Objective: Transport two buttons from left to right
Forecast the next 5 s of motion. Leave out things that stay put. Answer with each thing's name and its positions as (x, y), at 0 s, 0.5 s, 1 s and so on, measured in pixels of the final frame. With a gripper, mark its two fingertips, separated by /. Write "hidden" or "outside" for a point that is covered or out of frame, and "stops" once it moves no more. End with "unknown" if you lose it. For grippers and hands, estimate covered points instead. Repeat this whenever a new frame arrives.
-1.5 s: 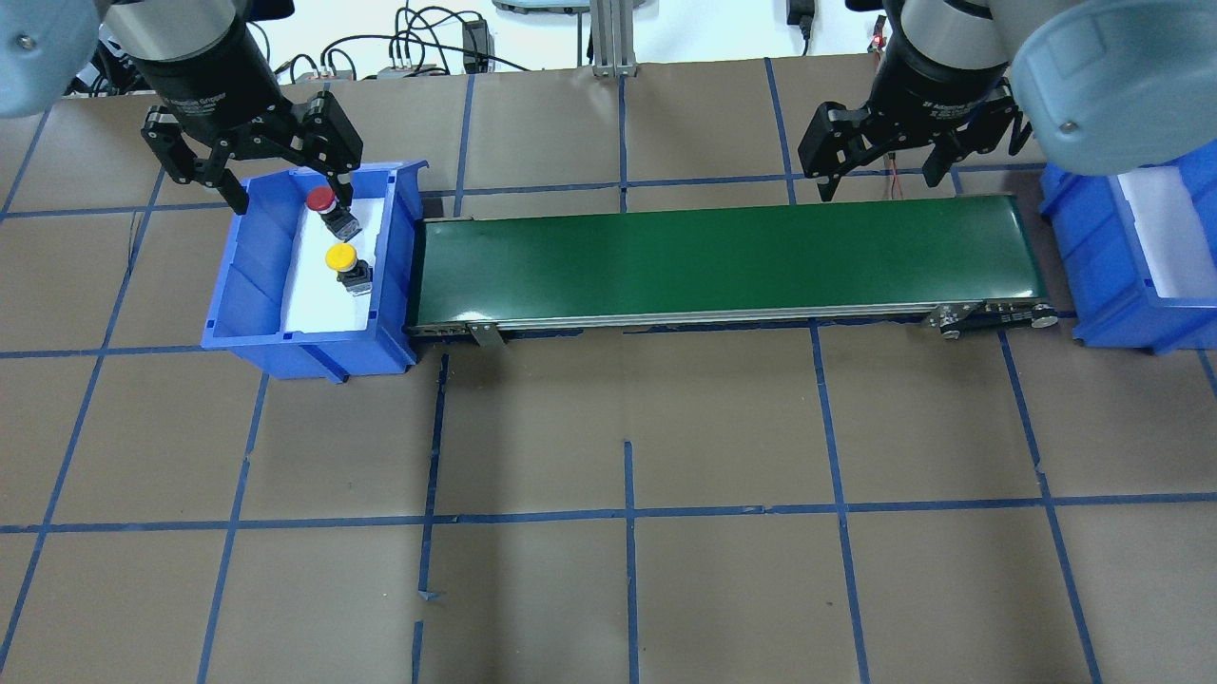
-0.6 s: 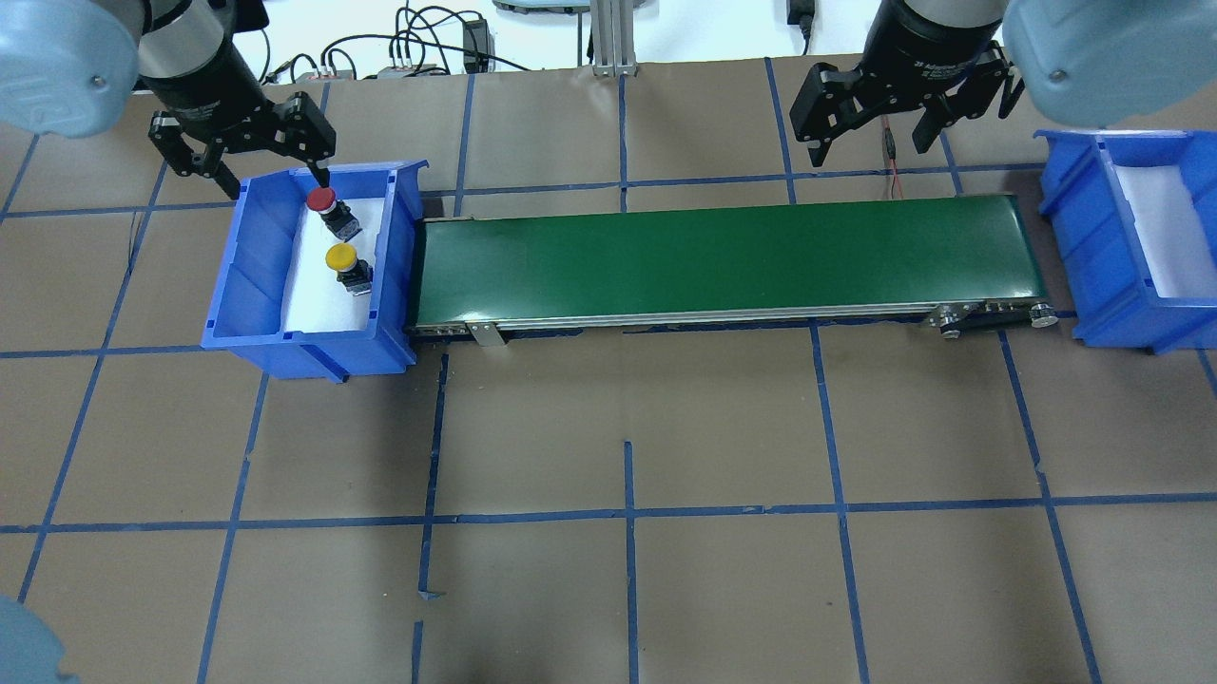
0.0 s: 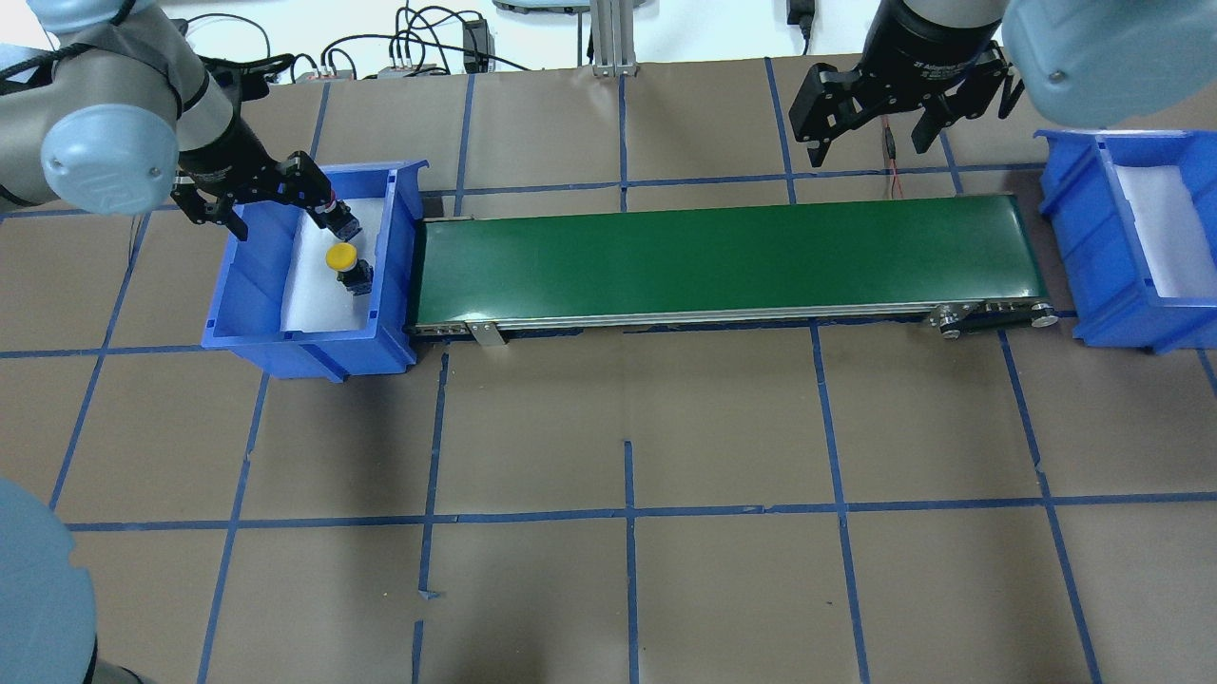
yellow push button: (348, 268) (348, 268) (348, 268) (348, 268) (347, 267) (339, 261) (303, 239) (349, 213) (425, 228) (471, 238) (480, 243)
robot's left gripper: (248, 234)/(321, 222) (284, 247)/(350, 228) (286, 260)/(351, 239) (296, 270)/(358, 248) (316, 272)/(358, 257) (320, 263)/(348, 253) (282, 241)/(314, 231) (311, 211)/(345, 204) (406, 220)/(439, 217) (459, 233)/(490, 232) (458, 231)/(499, 231)

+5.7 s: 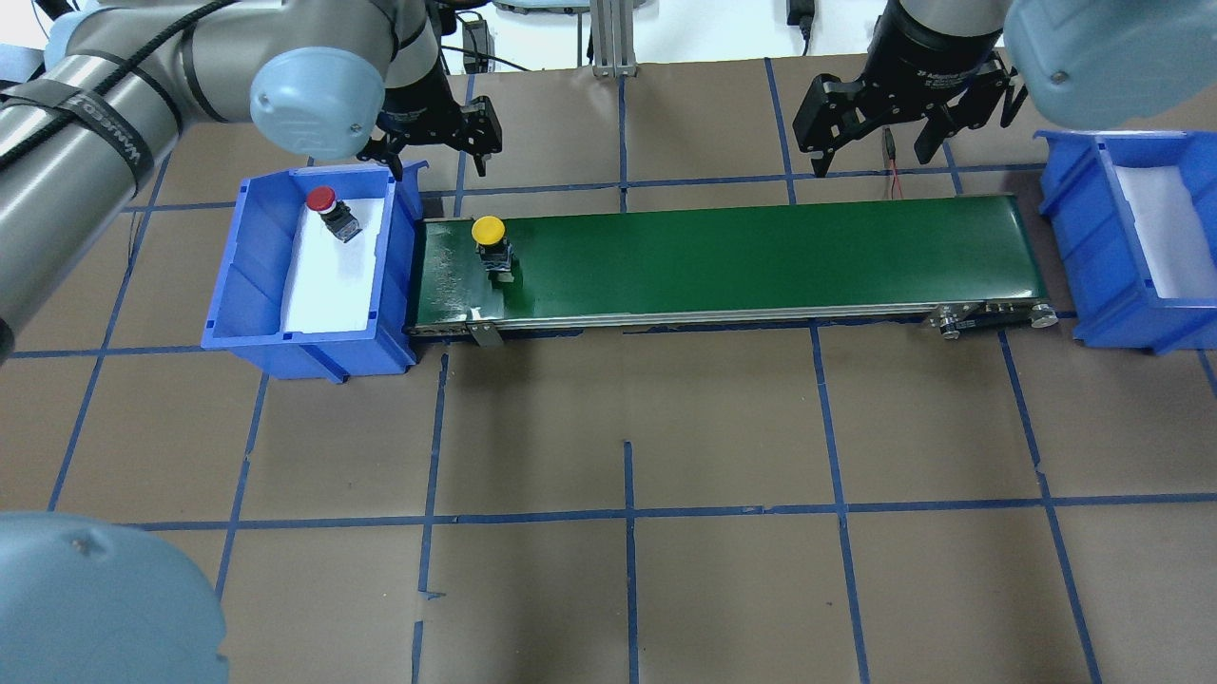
yellow push button: (494, 247) (504, 245) (515, 243) (526, 243) (537, 241) (547, 241) (556, 241) (569, 240) (580, 239) (591, 239) (601, 239)
red push button: (333, 215) (333, 215) (333, 215) (333, 215) (332, 213) (327, 206) (313, 189) (368, 193) (442, 224) (469, 234) (479, 236)
robot's left gripper: (398, 173)/(473, 168) (296, 167)/(366, 149) (276, 190)/(340, 168) (287, 212)/(347, 186) (299, 210)/(349, 187) (309, 205)/(334, 194) (293, 184)/(319, 173) (350, 188)/(379, 180) (435, 215)/(464, 214) (458, 223)/(485, 226) (463, 227)/(491, 233)
robot's right gripper: (821, 170)/(915, 158) (821, 171)/(915, 159) (822, 167)/(917, 154) (822, 170)/(915, 154) (833, 182)/(913, 148) (922, 186)/(973, 132) (994, 228)/(1016, 166) (991, 254)/(1008, 191) (987, 253)/(985, 189) (987, 241)/(981, 176) (991, 232)/(983, 167)

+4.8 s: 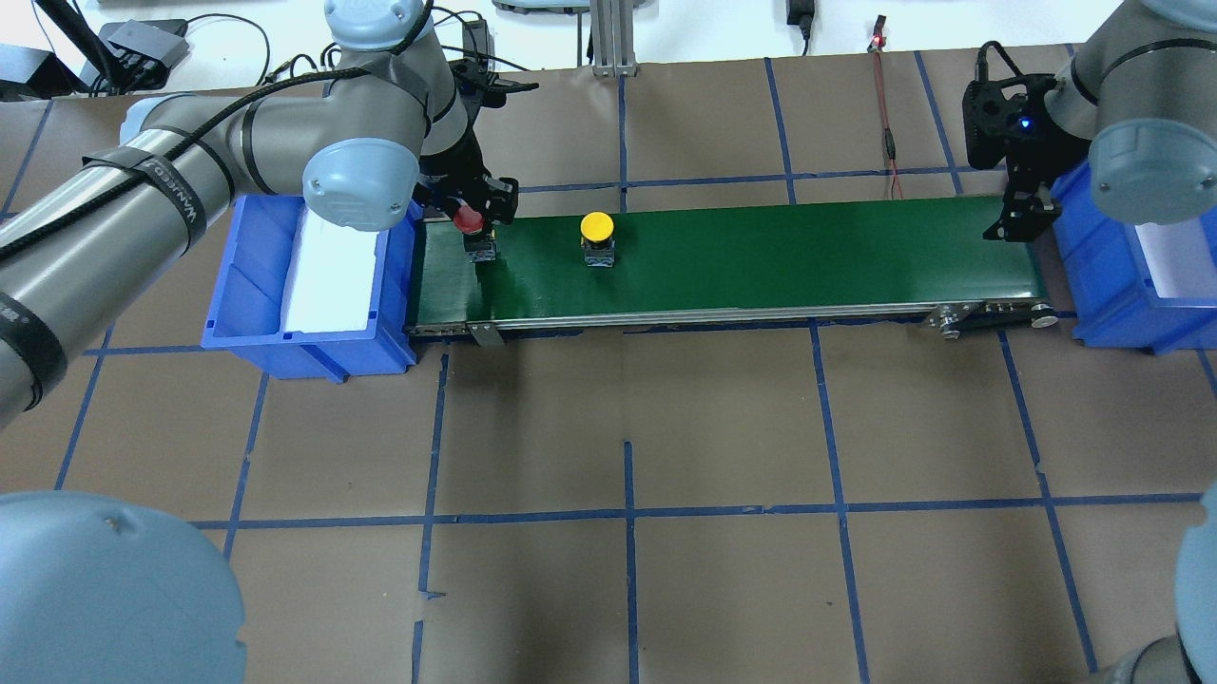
yellow push button: (597, 239) (608, 239) (619, 238) (630, 237) (641, 237) (652, 237) (663, 236) (673, 236) (684, 236) (695, 236) (705, 235)
red push button: (475, 234) (485, 241) (494, 247) (505, 248) (515, 248) (526, 247) (537, 246) (548, 245) (558, 245) (568, 245) (578, 244)
robot's left gripper: (463, 222)/(489, 227) (464, 233)/(494, 240) (436, 209)/(500, 223) (359, 197)/(437, 208) (257, 184)/(349, 190) (256, 215)/(349, 219) (244, 223)/(339, 224) (218, 231)/(316, 234) (222, 246)/(320, 243) (218, 248)/(317, 245) (227, 258)/(325, 253)

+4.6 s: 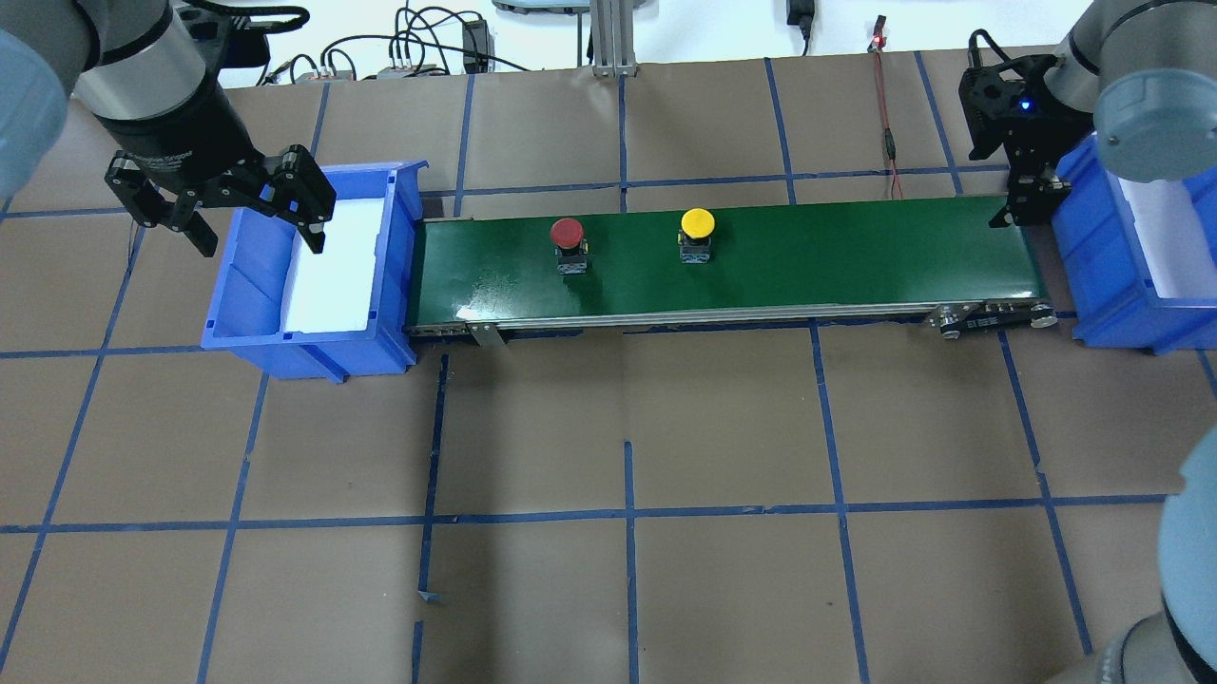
yellow push button: (696, 236) (706, 235) (717, 234) (727, 234) (739, 234) (750, 233) (760, 232) (771, 232) (780, 232) (790, 232) (801, 230)
red push button: (569, 245) (579, 244) (589, 244) (600, 243) (613, 243) (623, 243) (632, 243) (643, 241) (653, 241) (663, 241) (673, 241)
robot's left gripper: (218, 249)/(317, 246) (229, 258)/(327, 253) (238, 251)/(336, 243) (245, 256)/(342, 245) (245, 259)/(343, 248) (246, 260)/(344, 249) stops

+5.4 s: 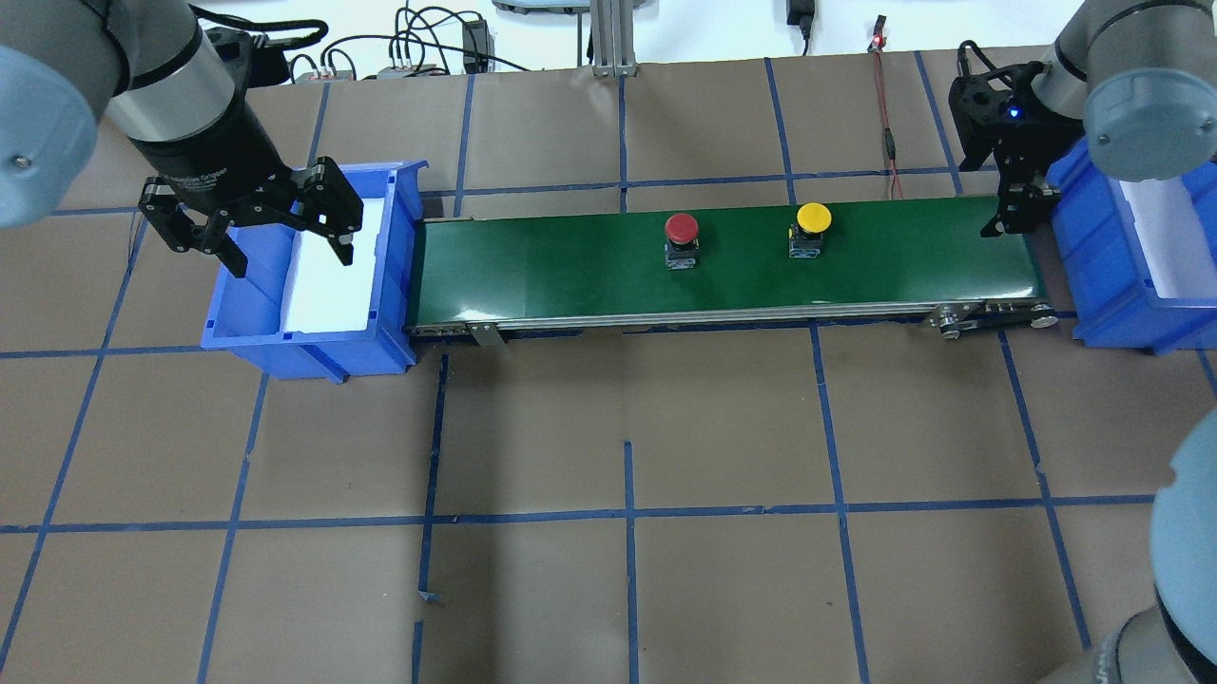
yellow push button: (810, 230) (819, 230) (830, 230) (840, 228) (851, 228) (862, 228) (873, 226) (883, 226) (893, 226) (902, 226) (913, 225)
red push button: (681, 241) (691, 240) (702, 239) (711, 239) (722, 239) (733, 237) (744, 237) (753, 237) (763, 237) (773, 236) (783, 236)

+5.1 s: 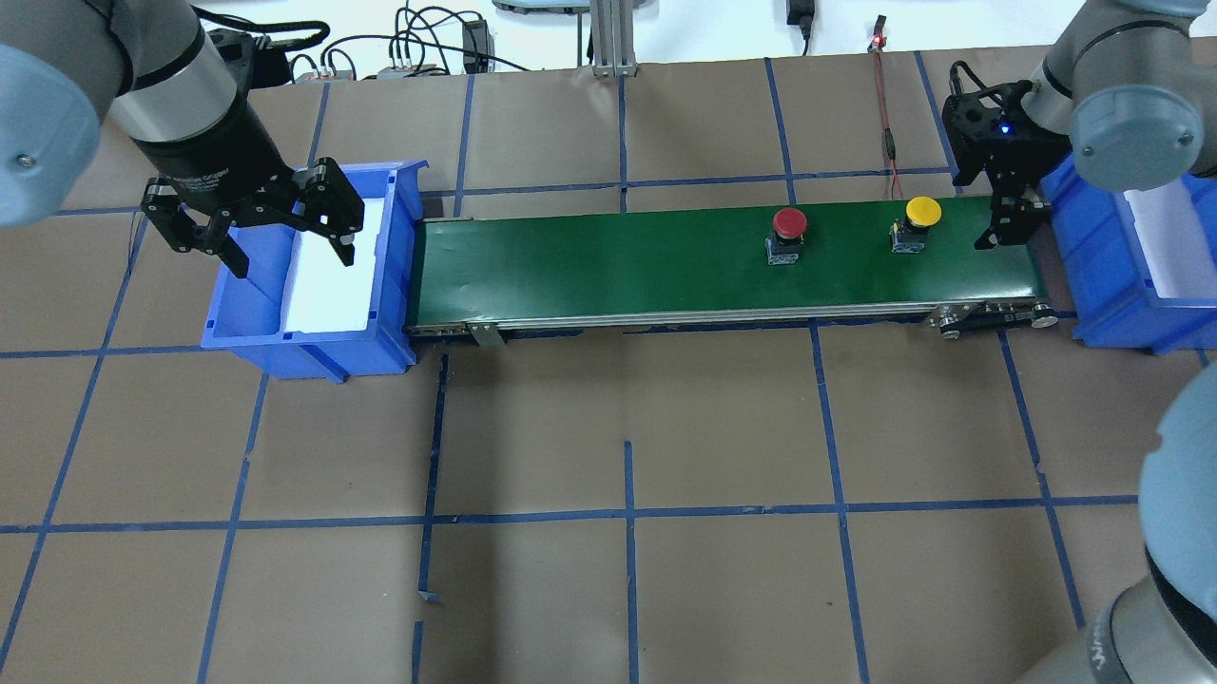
yellow push button: (915, 224) (927, 224) (936, 224) (947, 222) (959, 222) (976, 216) (1009, 197) (1172, 170) (1196, 182) (1189, 202) (1183, 220)
red push button: (785, 236) (797, 236) (807, 234) (819, 234) (830, 234) (840, 233) (851, 232) (863, 232) (874, 231) (885, 231) (896, 230)
robot's right gripper: (980, 245)/(961, 187) (980, 245)/(961, 187) (979, 247)/(960, 190) (978, 248)/(959, 190) (980, 247)/(961, 189) (980, 238)/(967, 201) (1011, 215)/(1004, 192) (1194, 170)/(1184, 145) outside/(1208, 173) (1199, 231)/(1183, 198) outside/(1186, 151)

